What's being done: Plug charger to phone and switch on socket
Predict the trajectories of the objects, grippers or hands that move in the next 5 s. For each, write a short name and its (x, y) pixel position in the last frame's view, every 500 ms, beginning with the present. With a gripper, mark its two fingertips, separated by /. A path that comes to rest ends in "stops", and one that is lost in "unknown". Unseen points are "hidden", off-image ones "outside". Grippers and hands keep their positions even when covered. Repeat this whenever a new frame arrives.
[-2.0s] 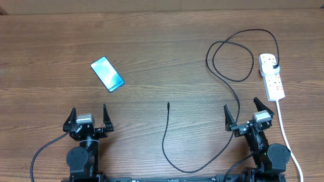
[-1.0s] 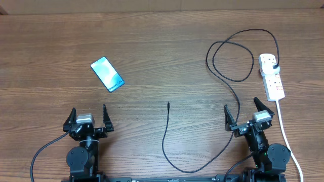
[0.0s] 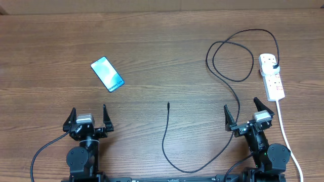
robot's left gripper: (76, 109)/(104, 106) (76, 109)/(104, 106) (76, 109)/(104, 106) (76, 109)/(104, 106) (78, 109)/(106, 106) (78, 109)/(106, 107) (58, 95)/(93, 92) (59, 68)/(92, 65) (78, 70)/(105, 67) (84, 80)/(106, 68) (91, 73)/(111, 59)

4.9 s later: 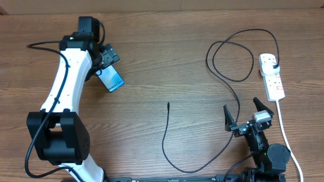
robot's left gripper: (90, 74)/(111, 60) (92, 72)/(111, 57) (97, 72)/(114, 55) (101, 79)/(119, 65) (97, 81)/(115, 68) (98, 78)/(115, 64) (98, 79)/(116, 65) (99, 79)/(116, 65) stops

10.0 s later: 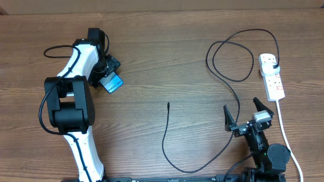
blue-screen smartphone: (106, 76) (106, 77) (106, 77) (106, 77) (106, 77) (106, 76) (108, 72) (110, 67) (114, 62) (126, 56) (137, 50)
robot's left gripper: (99, 85)/(114, 71) (99, 85)/(113, 72) (100, 84)/(113, 72) (100, 84)/(113, 72) (100, 84)/(112, 72) (101, 84)/(112, 72) (101, 83)/(112, 72) (102, 78)/(114, 67) (111, 64)/(122, 51) (137, 53)/(142, 37) (145, 50)/(147, 31)

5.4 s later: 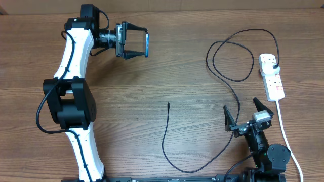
blue-screen smartphone: (147, 44) (146, 41) (146, 41) (146, 41) (146, 41) (145, 46) (134, 66) (137, 75) (141, 78) (142, 77) (141, 75)
robot's left gripper: (146, 50)/(146, 30) (146, 49)/(146, 29) (146, 49)/(146, 29) (146, 49)/(146, 29) (146, 49)/(146, 29) (145, 52)/(146, 32) (131, 75)/(139, 59) (129, 82)/(141, 70) (133, 82)/(147, 71) (133, 81)/(147, 71) (132, 77)/(146, 68)

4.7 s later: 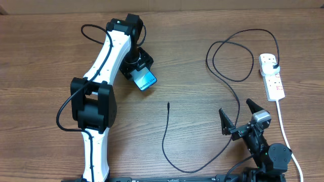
blue-screen smartphone: (142, 76) (142, 75) (146, 76) (156, 77) (169, 78) (182, 81) (183, 81) (184, 82) (184, 82) (187, 80) (190, 76)
robot's left gripper: (134, 79)/(148, 69) (132, 77)/(146, 67) (138, 79)/(151, 67) (149, 82)/(157, 69) (165, 85)/(172, 70) (180, 87)/(187, 72) (182, 88)/(189, 72) (183, 89)/(190, 73) (183, 89)/(190, 73) (174, 86)/(184, 64) (163, 83)/(174, 62)
robot's right gripper: (222, 110)/(247, 100) (224, 99)/(247, 90) (207, 69)/(212, 74) (184, 76)/(194, 88) (180, 76)/(191, 88) (183, 76)/(193, 88) (187, 80)/(191, 84) (189, 82)/(190, 83) (189, 82)/(189, 82) (191, 81)/(191, 81) (194, 76)/(194, 76)

